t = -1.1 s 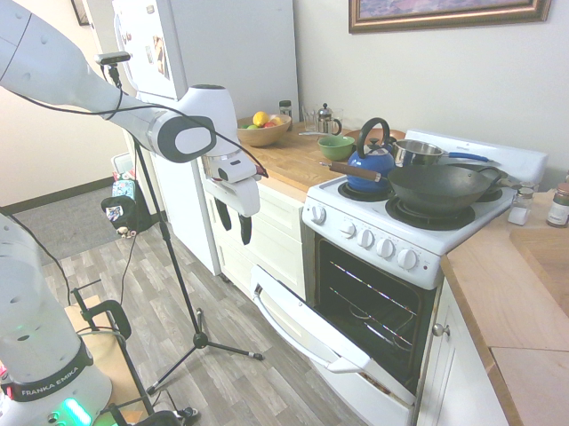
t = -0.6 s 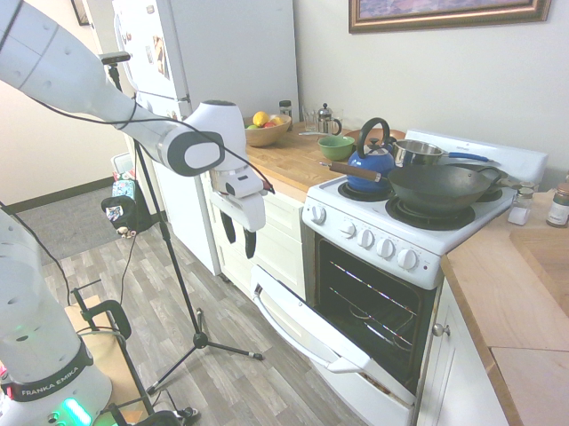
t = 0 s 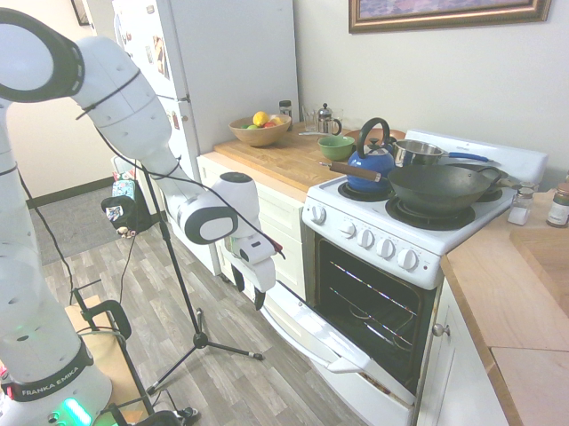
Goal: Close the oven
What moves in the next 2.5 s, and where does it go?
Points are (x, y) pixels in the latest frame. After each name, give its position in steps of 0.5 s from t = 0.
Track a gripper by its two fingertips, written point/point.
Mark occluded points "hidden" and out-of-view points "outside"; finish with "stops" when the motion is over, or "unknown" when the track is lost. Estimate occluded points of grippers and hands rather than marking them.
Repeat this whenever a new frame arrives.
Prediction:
white oven door: (331, 343) (331, 343) (331, 343) (331, 343) (343, 334) (352, 327)
gripper: (259, 306)/(243, 290) (275, 316)/(258, 300) (291, 325)/(275, 308) (292, 332)/(277, 314) (300, 309)/(284, 295) (315, 276)/(298, 264)

